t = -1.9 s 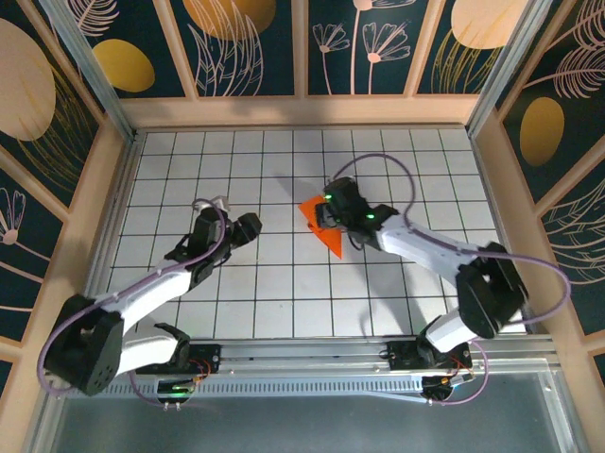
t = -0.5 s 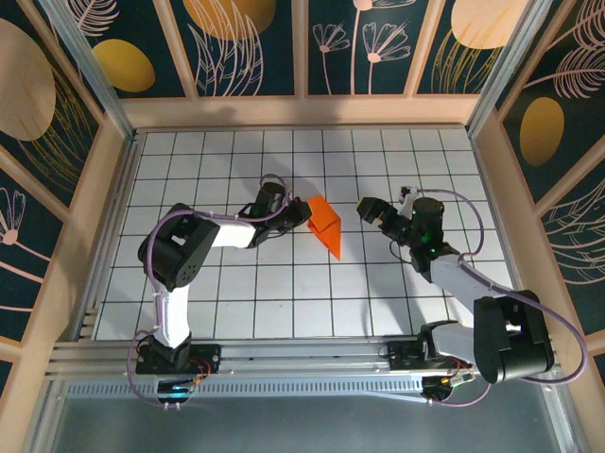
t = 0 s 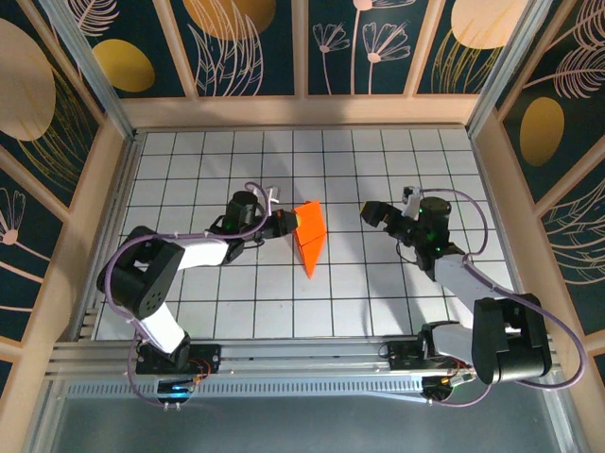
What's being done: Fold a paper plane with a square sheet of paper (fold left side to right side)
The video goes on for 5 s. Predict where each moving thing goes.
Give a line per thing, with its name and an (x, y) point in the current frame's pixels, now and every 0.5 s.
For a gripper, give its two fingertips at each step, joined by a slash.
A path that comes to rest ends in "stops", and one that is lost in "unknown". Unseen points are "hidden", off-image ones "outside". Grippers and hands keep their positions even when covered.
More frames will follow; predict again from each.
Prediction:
orange folded paper: (309, 234) (308, 246) (308, 250) (310, 250) (311, 251) (313, 251) (315, 252) (316, 251) (317, 251) (320, 251) (322, 251)
robot's left gripper: (299, 220)/(299, 220) (300, 231)/(300, 231) (300, 235)/(300, 235) (299, 233)/(299, 233) (299, 235)/(299, 235) (291, 233)/(297, 234) (292, 243)/(301, 246) (318, 264)/(331, 272) (307, 262)/(318, 270) (310, 265)/(313, 267) (313, 269)/(314, 270)
robot's right gripper: (363, 207)/(382, 216) (340, 229)/(355, 231) (316, 248)/(326, 246) (311, 244)/(318, 241) (314, 234)/(320, 231) (319, 229)/(319, 229) (327, 235)/(327, 235) stops

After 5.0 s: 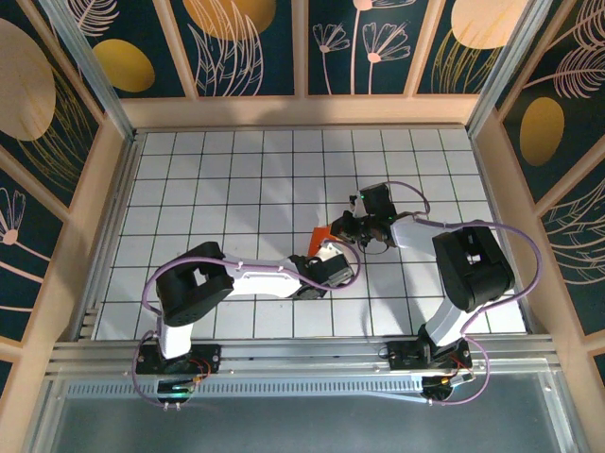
orange folded paper: (322, 251) (327, 249) (330, 249) stops
robot's left gripper: (313, 269)/(314, 270) (319, 265)/(320, 265) (327, 265)/(327, 265) (334, 270)/(334, 270) (336, 269)/(336, 269) (336, 269)/(336, 269) (336, 269)/(336, 269) (330, 267)/(338, 266) (323, 260)/(332, 257) (332, 258)/(334, 257) (332, 260)/(335, 259)
robot's right gripper: (330, 233)/(331, 233) (360, 212)/(372, 218) (361, 229)/(375, 235) (357, 235)/(370, 241) (349, 242)/(358, 246) (341, 247)/(349, 250) (338, 245)/(346, 248) stops

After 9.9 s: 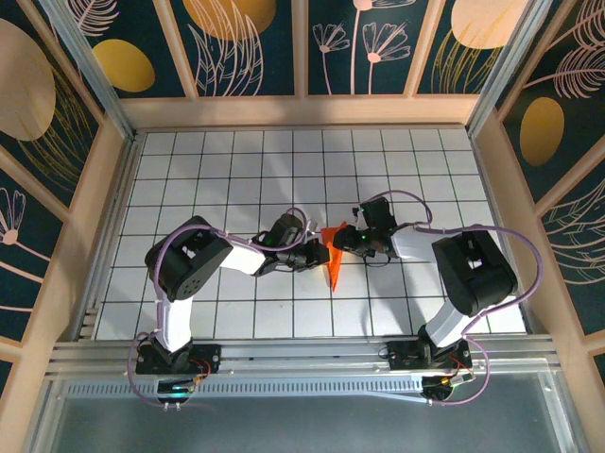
robot's left gripper: (330, 259)/(331, 258) (329, 259)/(329, 259) (329, 259)/(329, 259) (329, 259)/(329, 259) (329, 259)/(329, 259) (329, 259)/(329, 259) (324, 253)/(326, 252) (336, 259)/(337, 259) (338, 269)/(339, 269) stops

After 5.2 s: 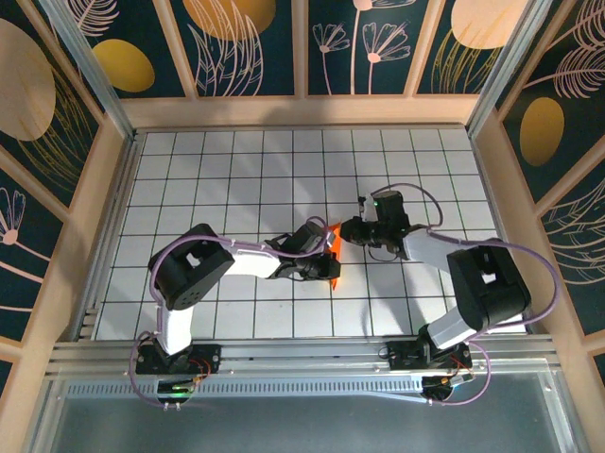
orange folded paper: (332, 250) (322, 251) stops
robot's left gripper: (338, 273)/(338, 273) (326, 277)/(326, 277) (324, 278)/(324, 278) (324, 278)/(324, 278) (323, 277)/(324, 277) (323, 277)/(323, 277) (322, 275)/(323, 275) (322, 275)/(322, 275) (319, 257)/(320, 257) (321, 274)/(322, 274) (320, 278)/(321, 278)
robot's right gripper: (339, 233)/(340, 233) (331, 248)/(331, 248) (323, 248)/(323, 248) (323, 244)/(323, 245) (331, 230)/(331, 230) (342, 216)/(343, 216) (329, 244)/(329, 244) (321, 250)/(322, 250) stops

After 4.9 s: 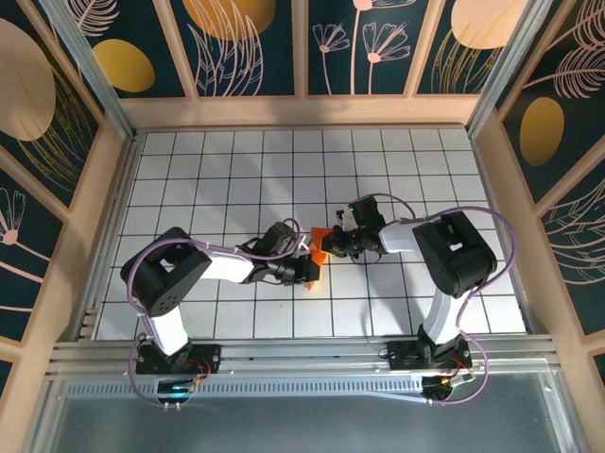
robot's left gripper: (320, 277)/(321, 277) (320, 279)/(320, 279) (320, 282)/(320, 281) (318, 286)/(318, 286) (307, 295)/(307, 295) (317, 274)/(318, 274) (314, 276)/(314, 276) (314, 276)/(314, 276) (320, 268)/(320, 268) (325, 262)/(326, 262) (322, 267)/(322, 267)
robot's right gripper: (321, 250)/(321, 250) (320, 250)/(320, 250) (320, 250)/(320, 250) (320, 250)/(320, 250) (319, 249)/(319, 249) (318, 249)/(319, 249) (317, 248)/(318, 248) (318, 237)/(318, 237) stops

